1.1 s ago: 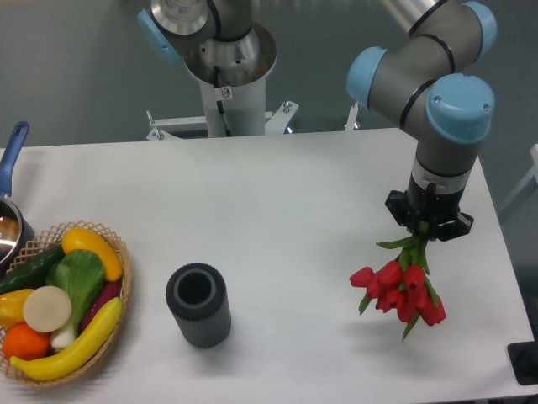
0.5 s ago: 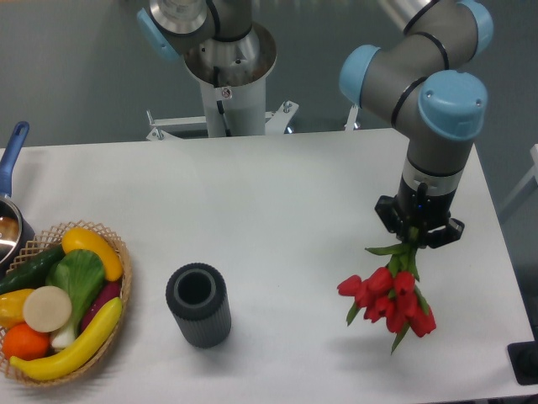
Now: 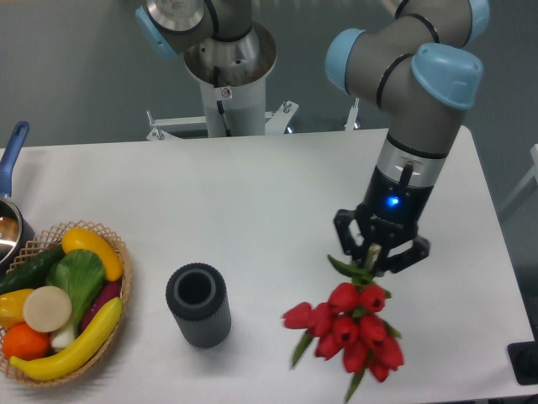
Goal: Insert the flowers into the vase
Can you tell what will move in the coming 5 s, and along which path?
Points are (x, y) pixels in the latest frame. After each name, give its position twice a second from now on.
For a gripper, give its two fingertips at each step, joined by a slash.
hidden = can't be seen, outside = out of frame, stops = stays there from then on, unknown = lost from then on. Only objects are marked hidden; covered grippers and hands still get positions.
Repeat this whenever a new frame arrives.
red tulip bouquet: (346, 322) (257, 320) (200, 313) (152, 305) (133, 298) (138, 292) (149, 292) (162, 295) (166, 295) (168, 293) (169, 290)
gripper: (359, 283)/(359, 283) (277, 300)/(277, 300) (184, 299)/(184, 299) (163, 299)/(163, 299) (165, 295)/(165, 295) (165, 291)/(165, 291) (176, 289)/(174, 286) (191, 298)/(176, 274) (221, 296)/(186, 251) (260, 252)/(218, 213) (387, 239)/(334, 218)

